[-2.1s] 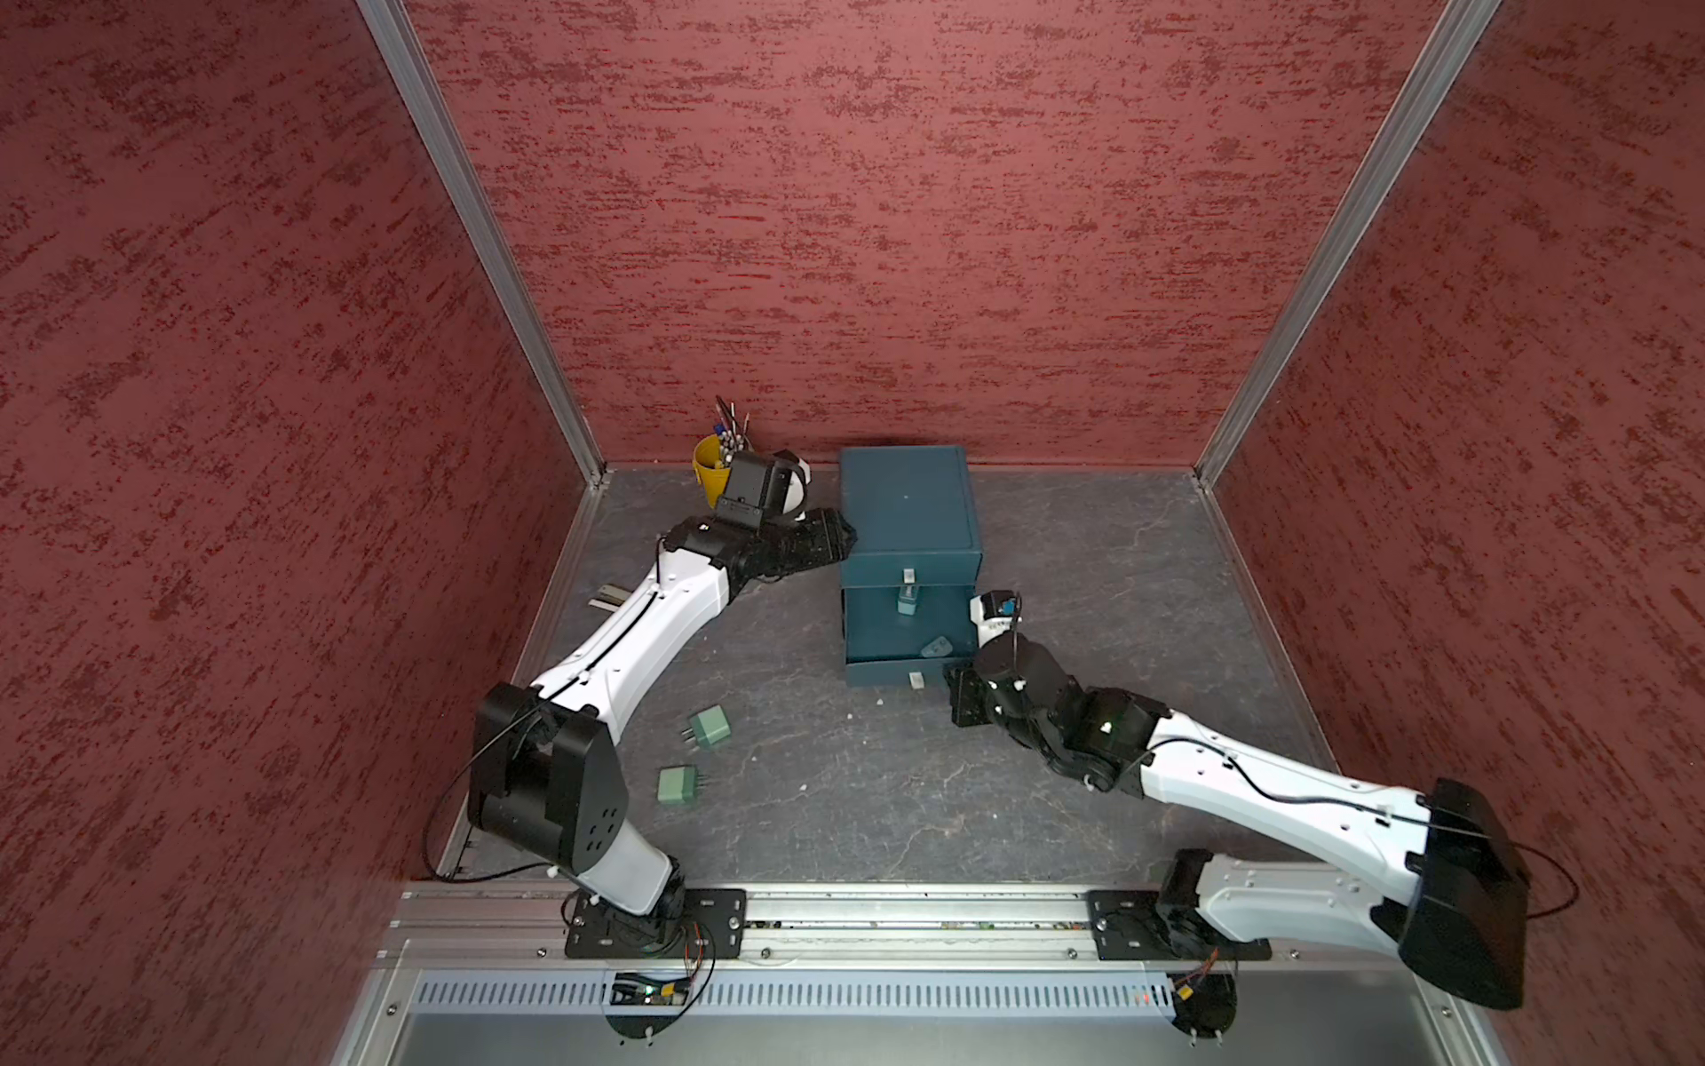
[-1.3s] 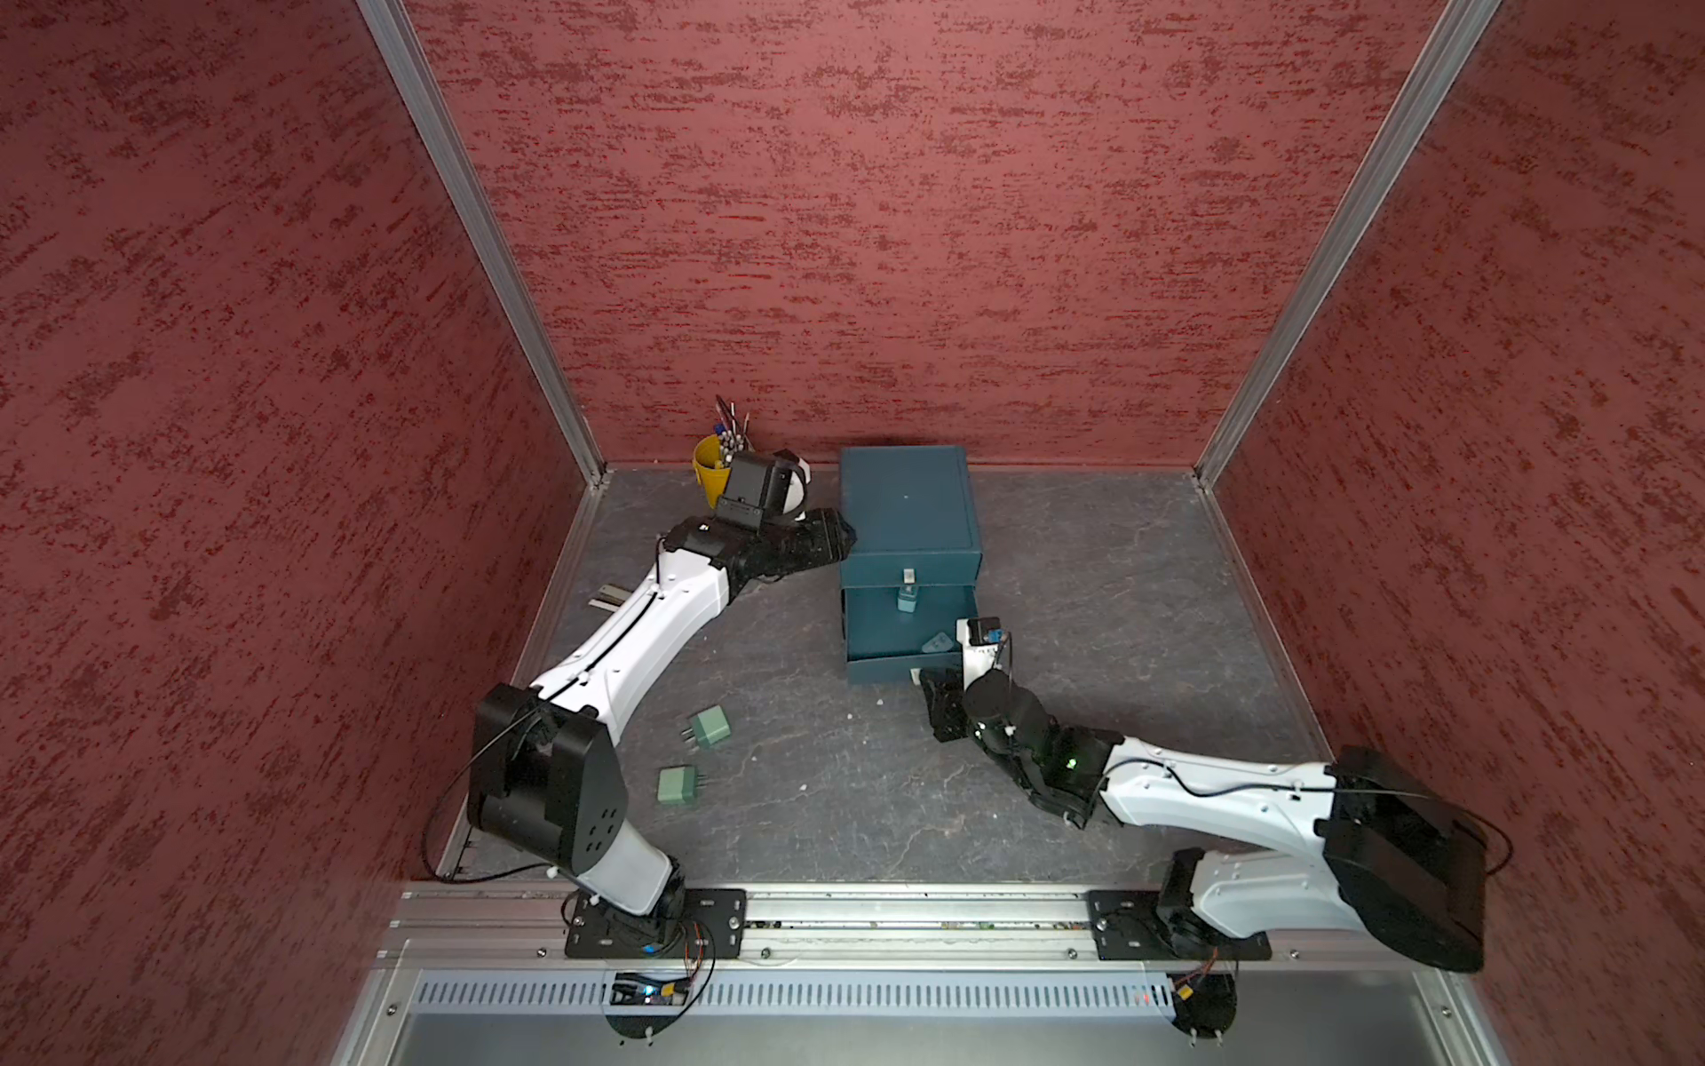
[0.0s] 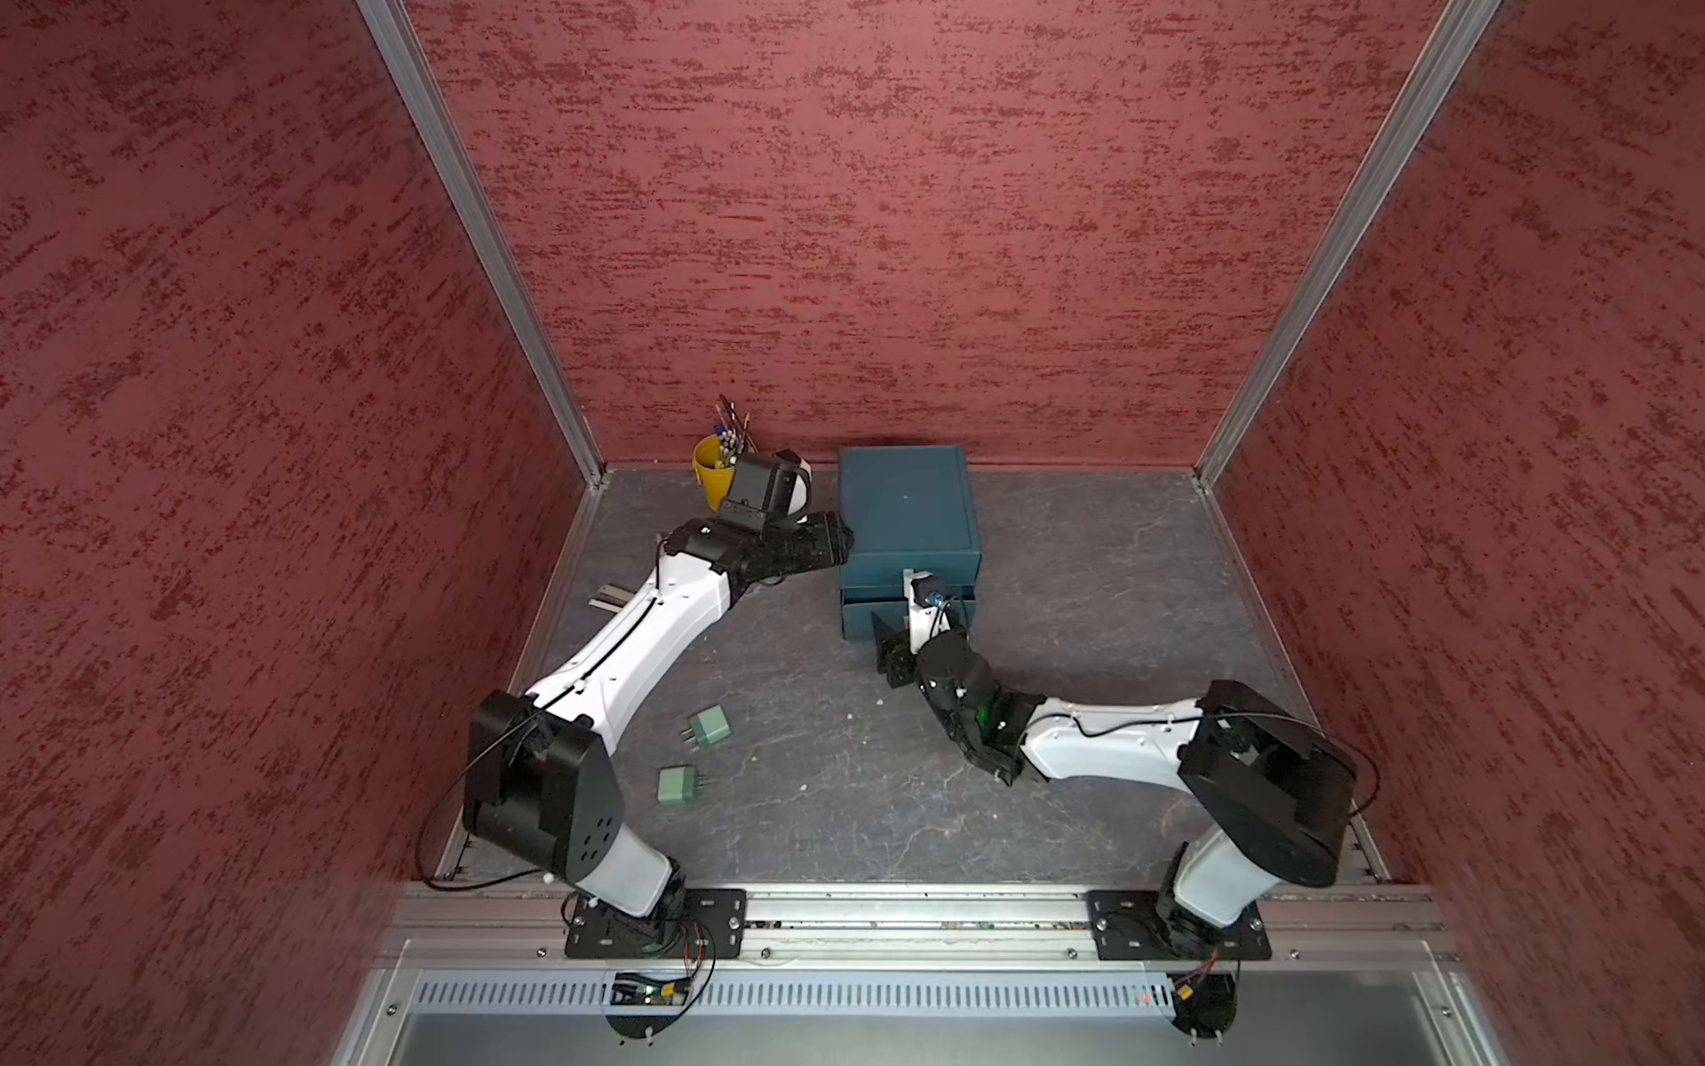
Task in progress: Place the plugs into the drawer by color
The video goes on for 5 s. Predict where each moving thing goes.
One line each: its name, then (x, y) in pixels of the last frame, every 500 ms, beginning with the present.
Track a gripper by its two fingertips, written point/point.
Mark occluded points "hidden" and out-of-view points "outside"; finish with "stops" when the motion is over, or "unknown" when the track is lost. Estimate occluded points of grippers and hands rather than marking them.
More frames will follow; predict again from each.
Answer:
robot's right gripper: (877, 614)/(920, 603) (879, 606)/(925, 592) (875, 609)/(927, 591) (882, 616)/(942, 596) (959, 638)/(1001, 652) (930, 662)/(948, 677) (910, 648)/(922, 661) (908, 630)/(915, 640) stops

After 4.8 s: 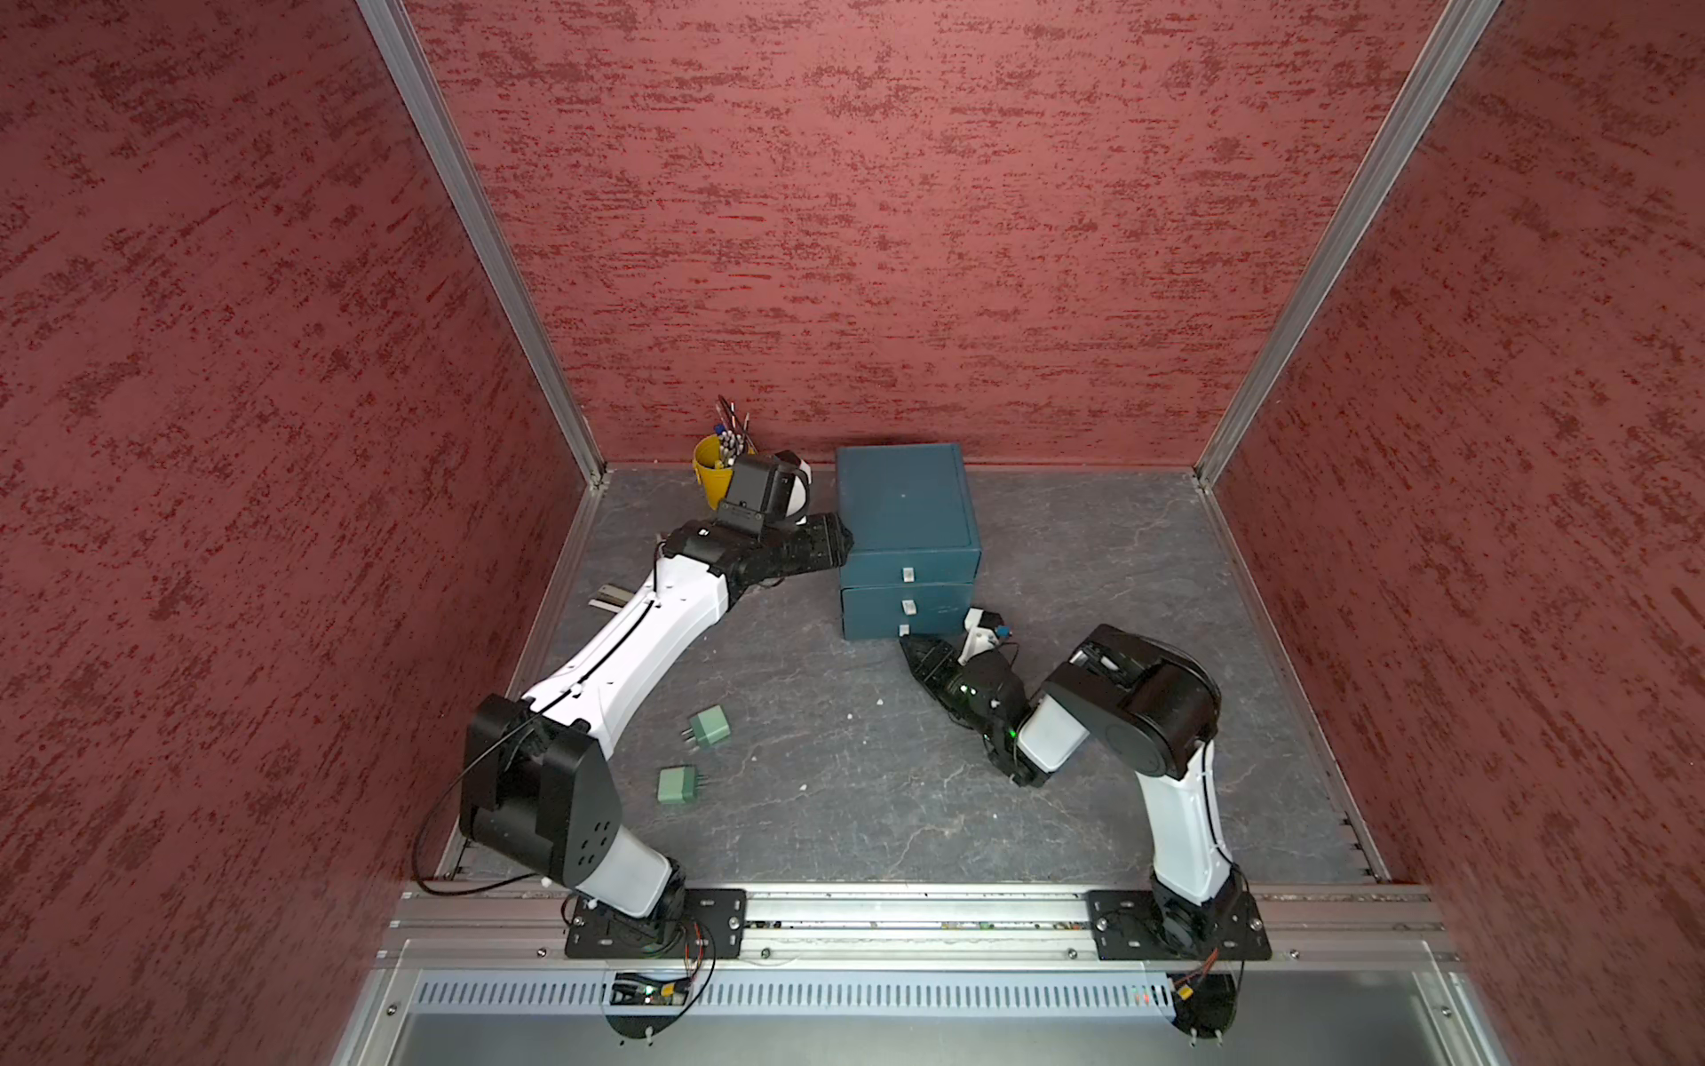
teal bottom drawer: (906, 586) (905, 586) (902, 586) (900, 586) (899, 596) (904, 636) (906, 657) stops
robot's left gripper: (815, 546)/(850, 540) (815, 546)/(850, 540) (812, 546)/(848, 539) (811, 545)/(846, 539) (810, 545)/(845, 538) (809, 545)/(845, 538) (809, 545)/(844, 538) (799, 545)/(836, 538) (731, 538)/(777, 525) (646, 732)/(697, 692) (668, 752)/(705, 710)
robot's right gripper: (906, 636)/(913, 644) (909, 627)/(916, 635) (907, 623)/(911, 628) (904, 623)/(905, 624) (906, 628)/(906, 628) (919, 690)/(919, 690) (918, 703)/(918, 703) (927, 639)/(984, 654) (1036, 613)/(1117, 632) (1019, 602)/(1097, 608) (1027, 642)/(1099, 647)

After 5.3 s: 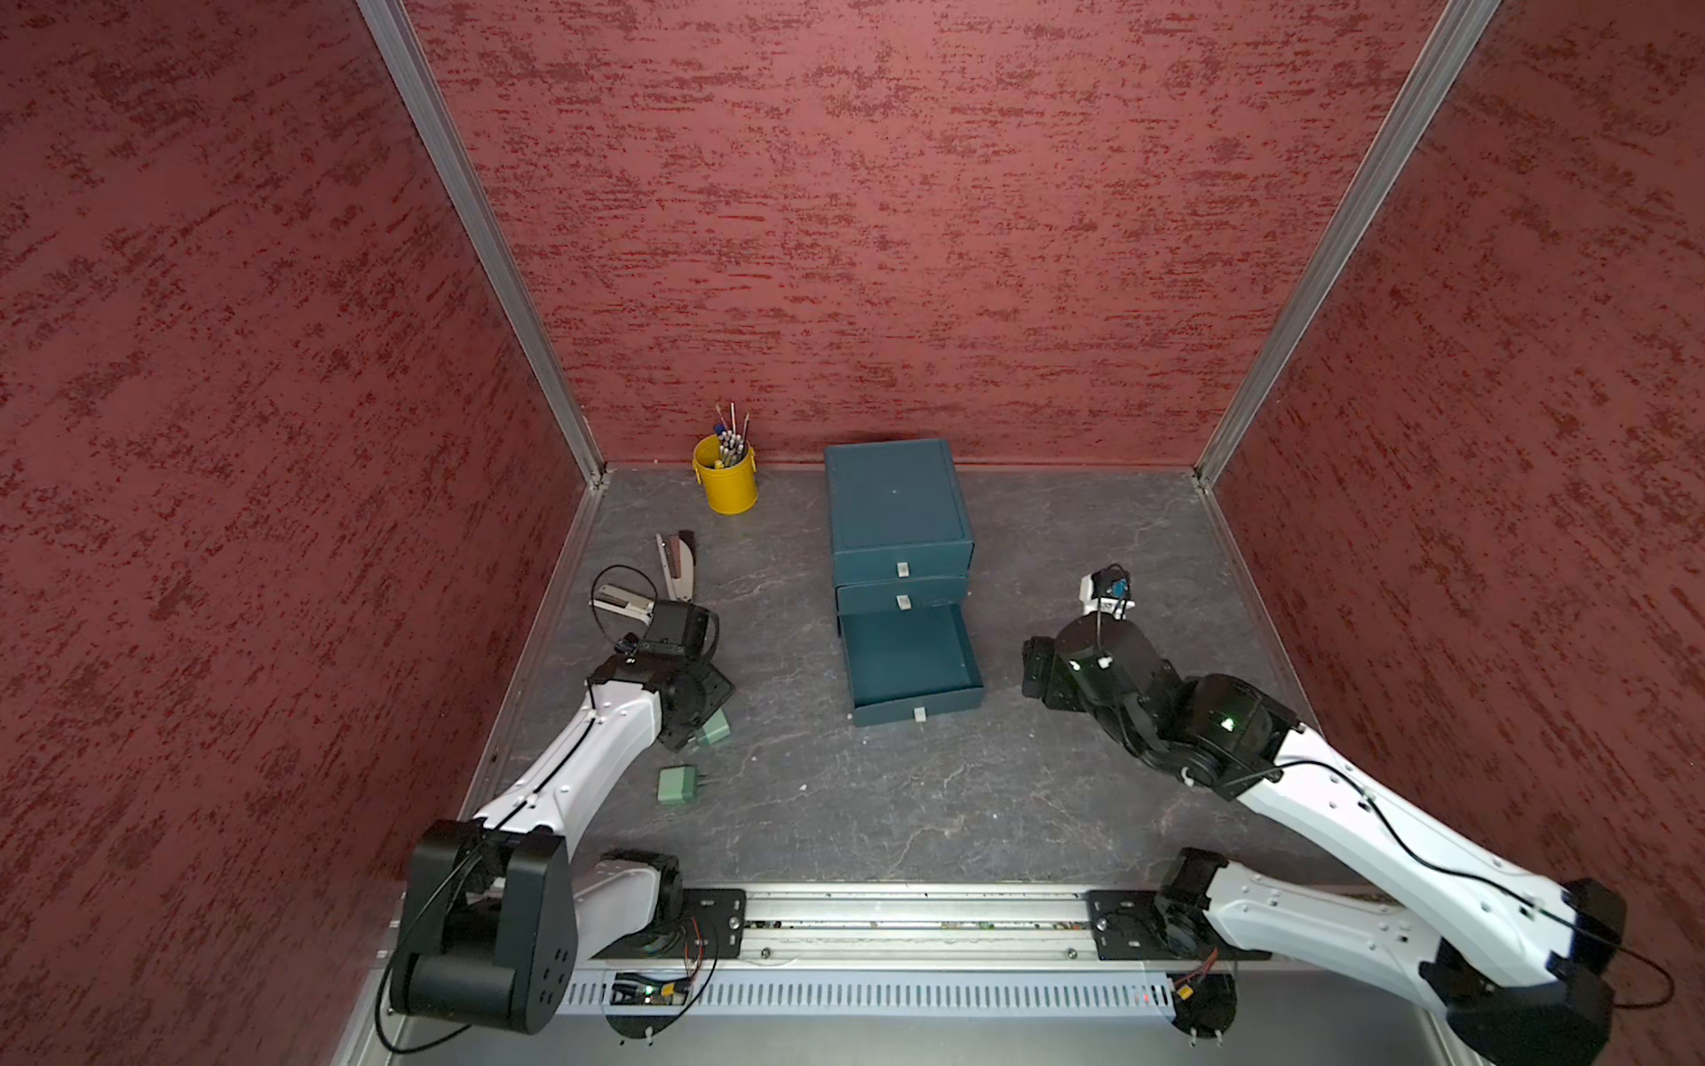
green plug: (709, 725) (709, 725) (709, 725) hidden hidden hidden hidden hidden (930, 650) stops
robot's left gripper: (685, 724)/(717, 691) (701, 720)/(731, 695) (693, 728)/(729, 702) (701, 731)/(729, 713) (725, 670)/(756, 654) (874, 601)/(908, 599) (911, 603)/(944, 603) (917, 612)/(954, 613) (876, 612)/(932, 615) (665, 762)/(722, 729) (656, 797)/(708, 749)
robot's right gripper: (1026, 647)/(1092, 653) (1030, 650)/(1092, 657) (1030, 650)/(1092, 657) (1031, 649)/(1092, 657) (1033, 648)/(1093, 657) (1045, 649)/(1104, 661) (1040, 659)/(1094, 675) (1034, 658)/(1087, 674) (1032, 659)/(1085, 674) (960, 583)/(1022, 588) (908, 491)/(969, 496)

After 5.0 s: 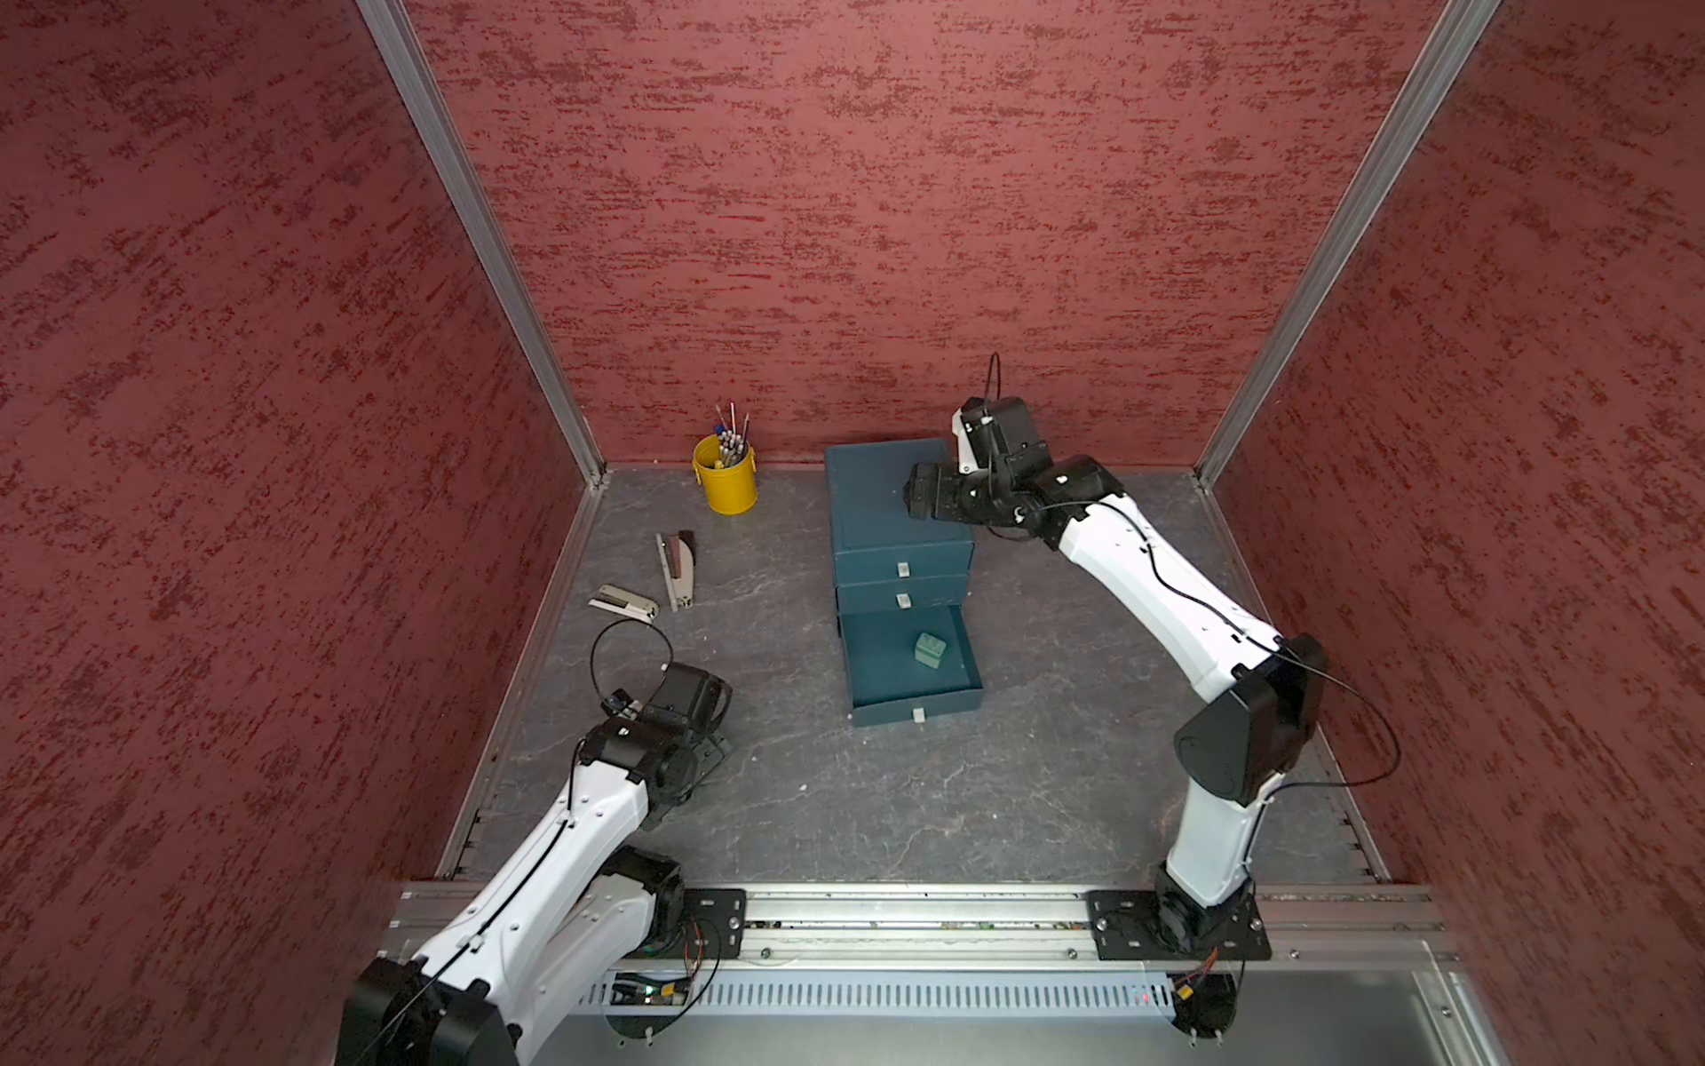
robot's left gripper: (656, 797)/(708, 749) (676, 794)/(710, 760) (681, 777)/(714, 746) (714, 675)/(755, 654) (877, 647)/(919, 651) (892, 655)/(932, 662) (884, 650)/(924, 657) (873, 645)/(926, 653) (780, 465)/(847, 455) (812, 475)/(868, 467) (835, 520)/(885, 519)
robot's right gripper: (908, 491)/(969, 496) (910, 500)/(962, 505) (928, 521)/(980, 527) (983, 564)/(1036, 571) (1007, 614)/(1059, 621) (1016, 666)/(1066, 675) (1015, 665)/(1063, 674) (1009, 669)/(1058, 677) (959, 738)/(1006, 733) (912, 754)/(964, 747) (857, 705)/(911, 686)

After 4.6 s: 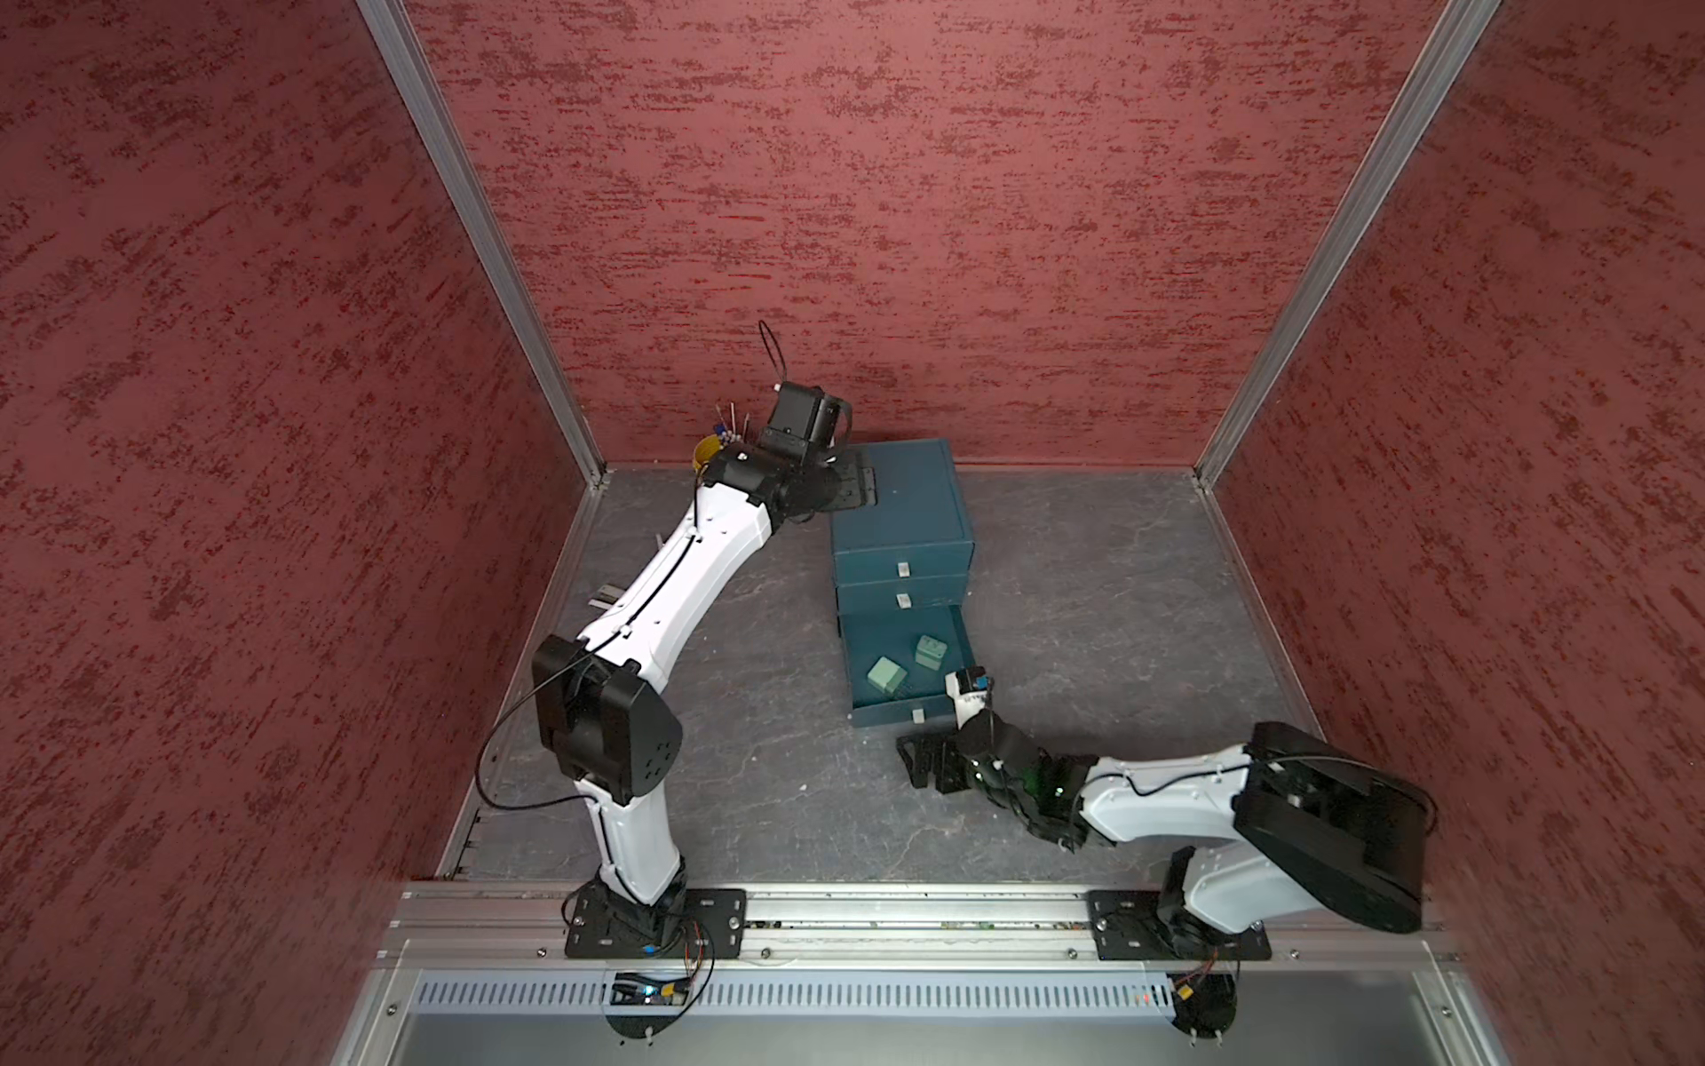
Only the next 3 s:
teal bottom drawer: (908, 664) (900, 624) (898, 581) stops
green plug: (930, 650) (919, 616) hidden hidden hidden hidden hidden
green plug: (885, 674) (874, 637) hidden hidden hidden hidden hidden
robot's left gripper: (820, 489)/(874, 482) (836, 520)/(886, 521) (835, 528)/(885, 529) (818, 509)/(878, 513) (615, 509)/(694, 486) (604, 647)/(668, 620) (651, 600)/(714, 591)
robot's right gripper: (897, 746)/(950, 737) (855, 691)/(908, 671) (847, 623)/(900, 604) (895, 607)/(959, 579) (1121, 601)/(1197, 619) (1125, 609)/(1192, 626) (1096, 599)/(1158, 604)

